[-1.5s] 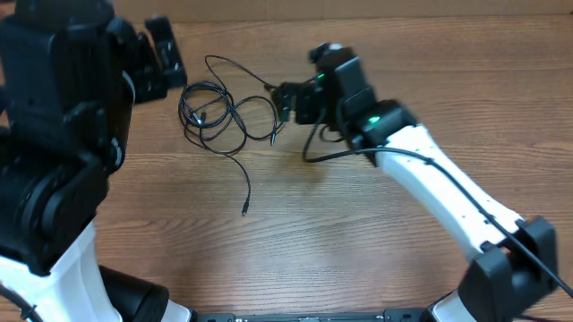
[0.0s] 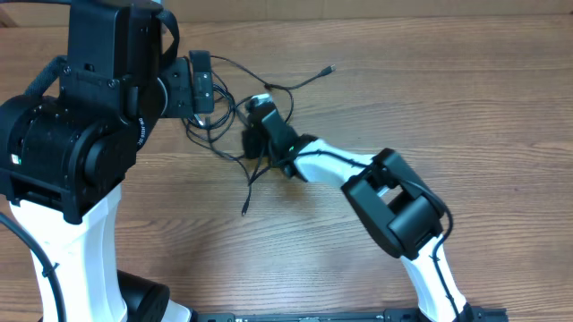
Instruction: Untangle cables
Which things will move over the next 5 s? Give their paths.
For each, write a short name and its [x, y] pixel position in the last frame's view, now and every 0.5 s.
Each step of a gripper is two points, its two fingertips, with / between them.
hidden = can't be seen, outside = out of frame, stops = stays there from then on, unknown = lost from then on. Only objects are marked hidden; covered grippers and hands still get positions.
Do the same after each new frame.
short black cable: [224, 139] [235, 142] [246, 146] [251, 148] [251, 148] [251, 148] [251, 149] [252, 151] [249, 170] [279, 174] [307, 174]
long thin black cable: [246, 98] [254, 98] [261, 97] [264, 97] [264, 97] [264, 97] [264, 97] [264, 97] [257, 123] [300, 131] [337, 134]
black cable with silver plug: [228, 115] [251, 113] [273, 112] [279, 110] [278, 109] [278, 109] [278, 109] [279, 109] [281, 136] [327, 151] [358, 161]
robot's left gripper: [128, 70]/[200, 68] [138, 71]/[208, 71] [138, 71]/[209, 72] [140, 71]/[211, 72] [140, 71]/[211, 72] [140, 71]/[211, 72] [140, 71]/[211, 72] [140, 71]/[211, 72] [140, 71]/[211, 72] [163, 33]/[232, 31] [311, 53]/[345, 55]
robot's right gripper: [254, 134]/[254, 134] [341, 134]/[341, 134] [347, 138]/[348, 138] [225, 76]/[262, 69] [192, 131]/[226, 123] [210, 133]/[231, 110] [216, 140]/[232, 121] [227, 136]/[227, 136] [251, 104]/[251, 104] [319, 95]/[319, 95] [362, 96]/[362, 96]

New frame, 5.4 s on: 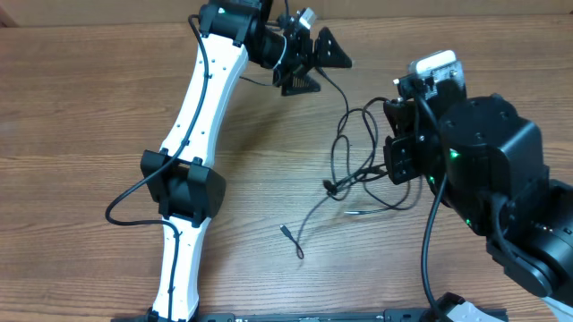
short black cable: [331, 183] [327, 152] [332, 155] [332, 149] [314, 113] [282, 96] [249, 154] [235, 190] [238, 192] stops
long thin black cable: [356, 143] [354, 112] [358, 117] [358, 114] [336, 77] [264, 56] [162, 102] [189, 101] [277, 143] [329, 168] [329, 167]
black cable with silver plug: [381, 168] [381, 134] [383, 140] [382, 138] [381, 96] [414, 65] [486, 114] [491, 97] [486, 76] [495, 66] [524, 76]
robot's left gripper: [323, 84]/[351, 60] [348, 47]/[354, 48] [341, 41]/[363, 49] [376, 53]/[389, 76] [355, 74]/[355, 74] [123, 29]/[123, 29] [38, 55]/[38, 55] [189, 6]/[189, 6] [176, 20]/[232, 29] [170, 37]/[226, 39] [166, 49]/[223, 49]
robot's right gripper: [388, 108]/[388, 108] [394, 34]/[394, 34] [400, 13]/[400, 13] [398, 14]/[398, 14] [432, 9]/[432, 9] outside outside [507, 10]/[507, 10] outside outside outside

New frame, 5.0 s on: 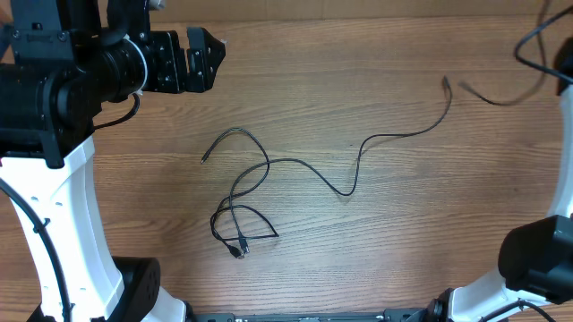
black cable with silver plug: [524, 76] [537, 88] [551, 100] [553, 102] [553, 101] [553, 100] [542, 53] [520, 40] [509, 44] [510, 43] [518, 44]
robot's left gripper: [166, 49]/[223, 49] [157, 69]/[215, 66] [158, 71]/[215, 63] [158, 71]/[215, 64] [166, 72]/[223, 66] [174, 73]/[231, 69] [184, 72]/[240, 68] [211, 74]/[263, 71] stops
robot's right gripper: outside outside outside outside outside outside outside outside [518, 27]/[553, 46] [533, 3]/[542, 10] [474, 23]/[474, 23]

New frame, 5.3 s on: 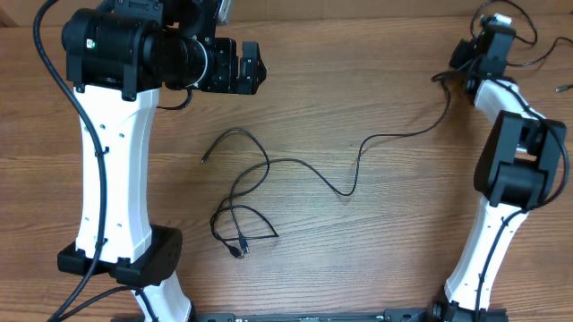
long thin black cable: [329, 167] [329, 167] [329, 167] [329, 167] [329, 167] [329, 167] [329, 167] [330, 168] [331, 168] [338, 139] hidden
robot's right gripper: [471, 44]/[471, 44] [476, 58]/[476, 58] [549, 80]/[549, 80] [557, 86]/[557, 86] [479, 76]/[479, 76] [460, 91]/[460, 91] [383, 123]/[383, 123] [361, 138]/[403, 151] [358, 161]/[376, 167] [370, 89]/[370, 89] outside

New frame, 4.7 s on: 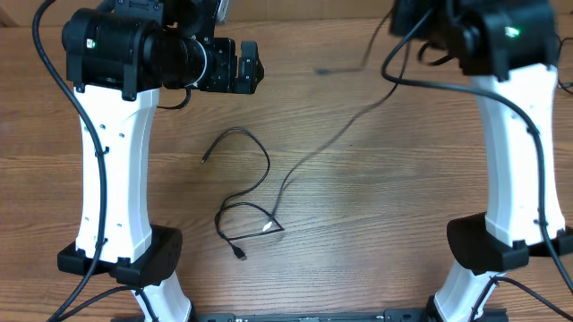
long thin black cable: [345, 112] hidden hidden [544, 92] [553, 91] [555, 94] [551, 101] [547, 107] [550, 119] [550, 119] hidden
robot's right gripper: [405, 13]/[405, 13] outside outside outside outside outside outside [557, 124]/[557, 124] [559, 116]/outside outside [468, 47]/[482, 60]

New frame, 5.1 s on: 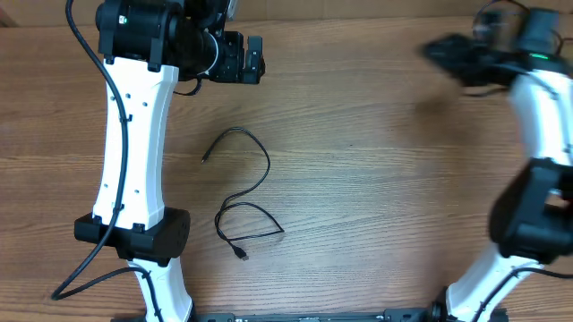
robot's left gripper: [213, 69]/[263, 68] [172, 45]/[224, 38] [80, 18]/outside [73, 41]/[138, 24] [70, 42]/[135, 25] [64, 46]/[131, 29] [63, 72]/[130, 55] stops
robot's right gripper: [415, 51]/[434, 61] [252, 143]/[277, 124] [227, 225]/[242, 193] [210, 236]/[216, 214] [216, 230]/[217, 225] [214, 228]/[215, 224] [212, 234]/[217, 218] [219, 229]/[219, 229] [219, 174]/[226, 159] [213, 161]/[250, 159] [201, 193]/[237, 204]

